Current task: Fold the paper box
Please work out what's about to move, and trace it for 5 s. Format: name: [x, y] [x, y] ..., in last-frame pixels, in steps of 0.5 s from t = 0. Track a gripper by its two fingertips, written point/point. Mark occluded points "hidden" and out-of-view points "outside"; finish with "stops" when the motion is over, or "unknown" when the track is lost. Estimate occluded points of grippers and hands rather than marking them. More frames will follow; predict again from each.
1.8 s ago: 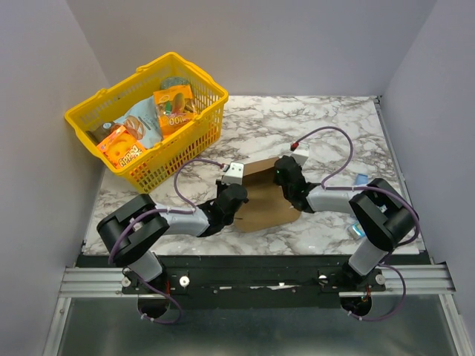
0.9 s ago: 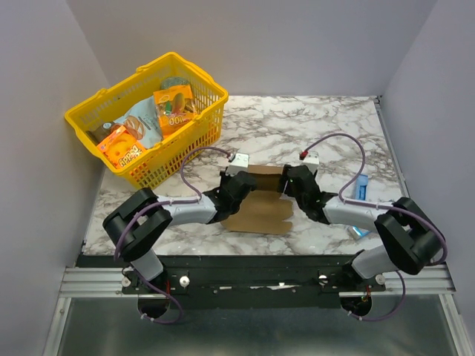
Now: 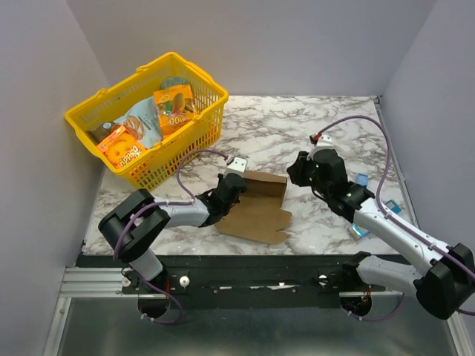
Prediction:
robot's left gripper: [233, 185]/[233, 185] [223, 186]/[237, 191] [220, 185]/[242, 193] [222, 178]/[239, 178] [227, 178]/[239, 178] [231, 178]/[238, 178] [232, 177]/[237, 177] [227, 173]/[243, 174] [214, 168]/[233, 169] [204, 169]/[223, 169] [202, 169]/[220, 168]
robot's right gripper: [289, 169]/[294, 168] [284, 170]/[288, 171] [280, 174]/[293, 176] [280, 183]/[290, 188] [282, 185]/[289, 189] [284, 185]/[286, 187] [284, 186]/[285, 187] [285, 180]/[298, 185] [259, 179]/[274, 168] [255, 184]/[266, 170] [257, 183]/[266, 173]

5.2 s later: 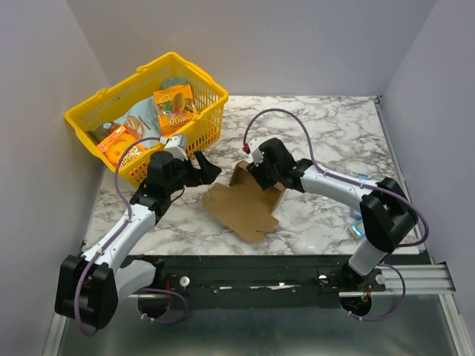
brown cardboard box: [246, 200] [254, 191] [259, 178] [260, 173] [260, 173] [260, 174] [257, 179] [257, 176] [261, 181] [263, 185] [265, 185]
robot's left gripper: [202, 170]/[220, 169] [197, 168]/[216, 168] [195, 194]/[214, 191] [215, 179]/[231, 176] [225, 170]/[236, 169] [239, 166]/[239, 166] [237, 166]/[237, 166] [235, 162]/[235, 162] [246, 163]/[247, 163] [257, 162]/[271, 173] [219, 136]/[240, 142]
robot's right gripper: [258, 181]/[267, 173] [264, 187]/[279, 182] [273, 184]/[287, 184] [269, 184]/[283, 184] [269, 183]/[283, 184] [271, 183]/[289, 183] [281, 170]/[300, 172] [284, 194]/[297, 195] [279, 191]/[297, 194] [281, 197]/[297, 200] [286, 194]/[300, 198]

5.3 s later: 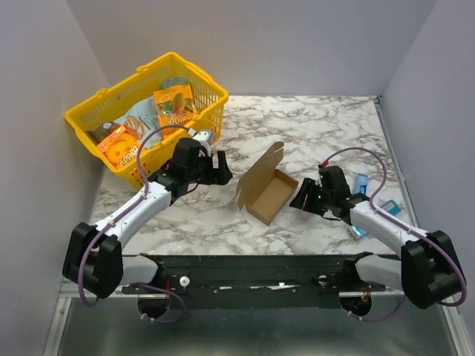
brown cardboard box: [266, 185] [266, 184] [267, 184] [268, 185] [268, 183] [266, 179] [266, 179] [269, 182] [265, 181] [273, 181] [278, 182]
robot's left gripper: [212, 173]/[232, 175] [222, 190]/[241, 192] [232, 193]/[250, 198] [233, 193]/[252, 196] [228, 188]/[248, 190] [215, 177]/[235, 179] [220, 207]/[238, 212] [235, 202]/[253, 205] [217, 186]/[236, 186] [211, 180]/[231, 182] [216, 179]/[235, 183]
robot's right gripper: [291, 204]/[303, 208] [287, 205]/[298, 209] [281, 203]/[292, 206] [277, 204]/[288, 207] [277, 204]/[292, 208] [292, 184]/[310, 189] [286, 146]/[302, 150] [281, 166]/[296, 171] [289, 186]/[304, 191] [297, 182]/[313, 185] [308, 177]/[326, 179]

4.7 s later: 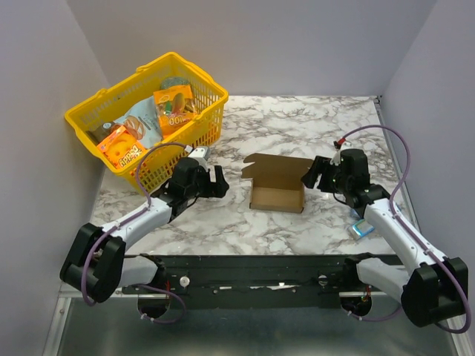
brown cardboard box: [278, 182] [278, 182] [278, 182] [277, 181] [281, 178] [282, 177] [285, 169] [284, 173] [276, 182] [274, 182] [271, 179]
robot's left gripper: [209, 183]/[228, 186] [223, 169]/[240, 175] [240, 165]/[254, 173] [250, 171]/[253, 173] [255, 170]/[255, 170] [256, 168]/[256, 168] [260, 173]/[260, 173] [253, 174]/[253, 174] [249, 178]/[249, 178] [246, 178]/[246, 178] [242, 175]/[242, 175]
robot's right gripper: [303, 178]/[320, 181] [309, 175]/[327, 176] [308, 174]/[321, 173] [310, 174]/[316, 173] [305, 175]/[308, 174] [299, 181]/[301, 181] [296, 187]/[299, 187] [290, 168]/[310, 168] [296, 165]/[315, 161] [299, 164]/[307, 161] [296, 168]/[296, 168]

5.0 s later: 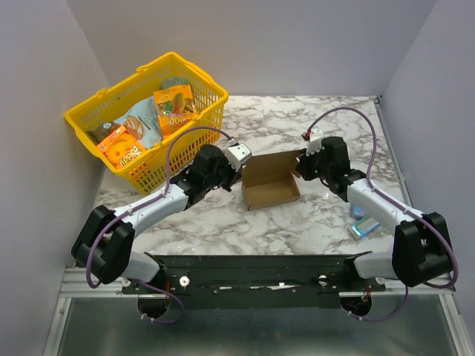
brown cardboard box: [271, 179] [269, 175] [270, 173] [270, 173] [272, 172] [271, 173] [270, 176] [270, 181] [269, 187] [271, 189] [273, 194]
robot's left gripper: [242, 175]/[242, 175] [236, 164]/[244, 171] [243, 167]/[243, 167] [246, 162]/[246, 162] [248, 163]/[248, 163] [248, 166]/[248, 166] [247, 174]/[247, 174] [247, 177]/[247, 177] [245, 180]/[245, 180] [246, 181]/[246, 181] [246, 188]/[246, 188]
robot's right gripper: [296, 168]/[296, 168] [298, 167]/[298, 167] [299, 167]/[299, 167] [299, 170]/[299, 170] [297, 169]/[297, 169] [295, 170]/[295, 170] [295, 176]/[295, 176] [290, 180]/[302, 182] [282, 194]/[299, 192] [285, 178]/[299, 175] [267, 166]/[281, 165]

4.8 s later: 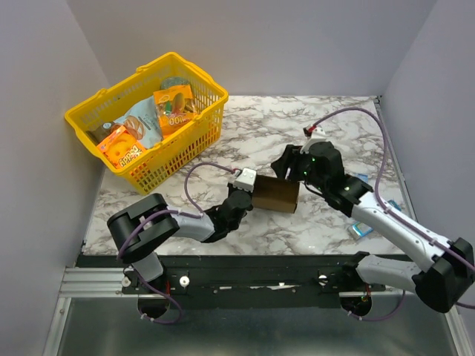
brown cardboard box: [273, 194] [272, 196] [271, 202] [270, 205] [270, 205] [269, 206] [268, 206] [267, 208] [266, 212] stops
robot's left gripper: [246, 184]/[246, 184] [244, 189]/[247, 190] [230, 193]/[251, 202] [228, 201]/[249, 213] [227, 206]/[247, 219] [227, 189]/[246, 202] [235, 182]/[251, 187] [235, 193]/[246, 196] [233, 202]/[243, 205] [235, 200]/[244, 203] [231, 200]/[247, 204]
robot's right gripper: [272, 164]/[287, 163] [270, 182]/[284, 182] [272, 184]/[285, 186] [273, 185]/[288, 187] [274, 170]/[291, 171] [271, 178]/[284, 177] [271, 188]/[282, 186] [272, 197]/[282, 195] [271, 204]/[287, 202] [280, 207]/[298, 208] [281, 216]/[298, 217]

